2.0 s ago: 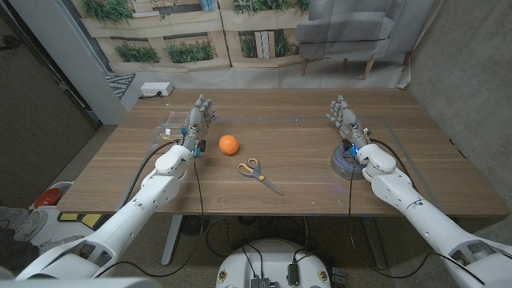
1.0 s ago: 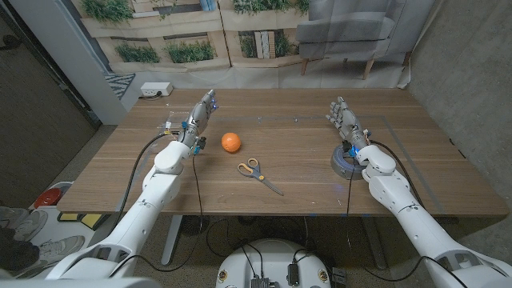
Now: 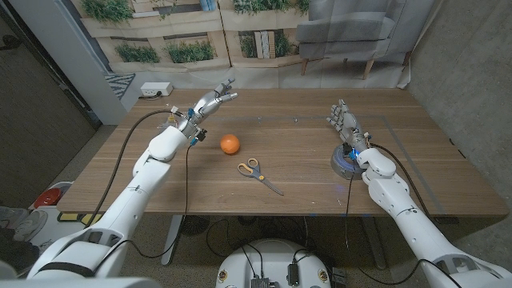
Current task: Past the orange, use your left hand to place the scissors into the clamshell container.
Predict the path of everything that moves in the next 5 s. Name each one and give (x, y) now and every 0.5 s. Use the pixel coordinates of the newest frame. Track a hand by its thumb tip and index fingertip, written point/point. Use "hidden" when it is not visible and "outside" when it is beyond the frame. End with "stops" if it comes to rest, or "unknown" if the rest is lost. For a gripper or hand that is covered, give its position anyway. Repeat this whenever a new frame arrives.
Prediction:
left robot hand: (238, 94)/(234, 79) (243, 99)/(244, 78) (249, 104)/(252, 78) (254, 110)/(262, 80) (259, 117)/(271, 83) (262, 126)/(279, 89) (263, 135)/(287, 98) (263, 142)/(292, 108) (261, 150)/(294, 118) (258, 158)/(292, 130) (255, 166)/(289, 138)

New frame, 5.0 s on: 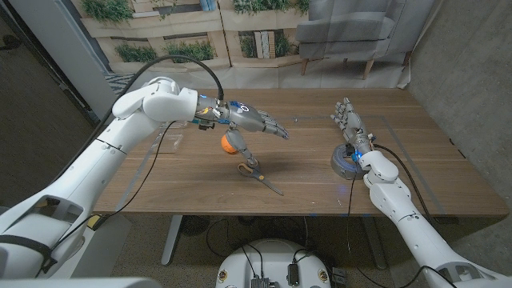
left robot hand: (255, 166)/(289, 138) (252, 170)/(284, 146) (250, 173)/(280, 153) (249, 174)/(279, 155) (249, 175)/(277, 158) (248, 175)/(275, 160) (246, 176)/(272, 160) (245, 177)/(270, 164) (245, 179)/(269, 168) (246, 181)/(268, 172) (247, 183)/(267, 175)

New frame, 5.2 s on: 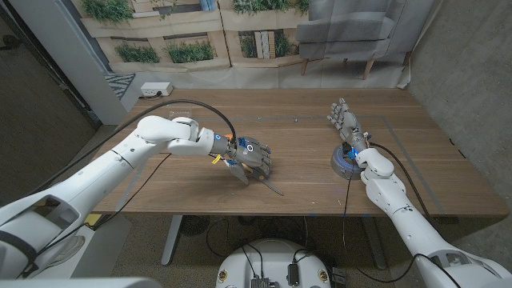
left robot hand: (247, 183)/(266, 177) (249, 183)/(268, 176) (251, 181)/(269, 176) (253, 180)/(270, 176) (256, 179)/(271, 176) (258, 178)/(270, 176) (259, 177)/(268, 175) (259, 177)/(266, 176) (258, 177)/(263, 176) (258, 177)/(262, 176) (258, 173)/(264, 174)

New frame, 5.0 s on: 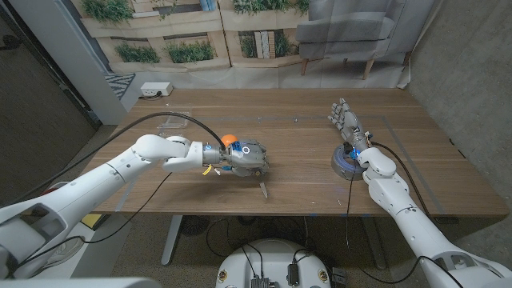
gray and yellow scissors: (258, 171) (258, 166) (257, 160) (254, 154) (251, 146) (247, 140) (242, 135) (236, 130) (231, 124) (225, 120) (218, 116)
left robot hand: (258, 173)/(264, 174) (257, 167)/(264, 167) (256, 162)/(264, 160) (254, 155)/(261, 153) (250, 148)/(257, 146) (245, 143)/(253, 140) (240, 138)/(248, 134) (235, 133)/(242, 129) (229, 128)/(237, 123) (223, 124)/(231, 119) (217, 120)/(225, 114)
right robot hand: (335, 105)/(342, 98) (335, 104)/(341, 98) (334, 103)/(341, 97) (333, 102)/(339, 96) (331, 101)/(337, 95) (329, 100)/(336, 94) (328, 99)/(334, 93) (326, 99)/(332, 93) (324, 98)/(330, 92) (321, 97)/(328, 91) (319, 96)/(326, 90)

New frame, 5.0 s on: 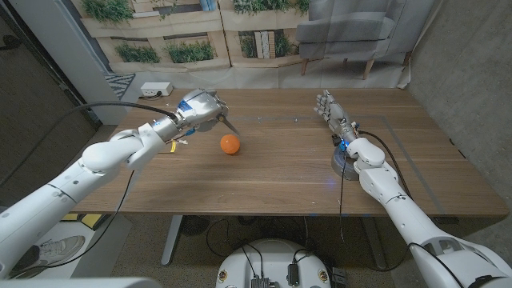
gray and yellow scissors: (218, 116) (211, 112) (204, 110) (197, 108) (191, 108) (184, 108) (179, 111) (174, 114) (170, 120) (171, 127) (171, 134)
left robot hand: (217, 120)/(225, 114) (210, 116)/(217, 111) (203, 114)/(209, 108) (197, 112)/(203, 107) (191, 112)/(196, 106) (184, 112)/(189, 107) (178, 115)/(183, 109) (173, 118)/(178, 112) (169, 124)/(175, 118) (169, 130)/(174, 124) (169, 136)/(174, 130)

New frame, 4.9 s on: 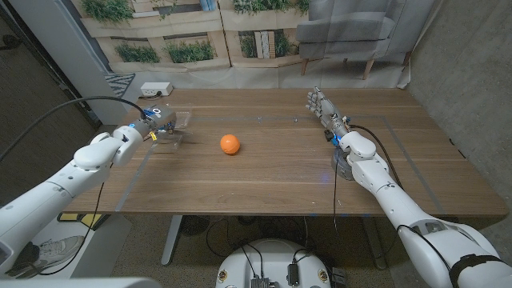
left robot hand: (169, 135)/(174, 130) (169, 139)/(174, 132) (170, 143)/(176, 134) (175, 145)/(179, 129) (181, 146)/(182, 125) (186, 143)/(184, 120) (190, 136)/(186, 114) (193, 128)/(188, 105) (196, 119)/(189, 94) (195, 108)/(188, 83) (196, 101)/(187, 78)

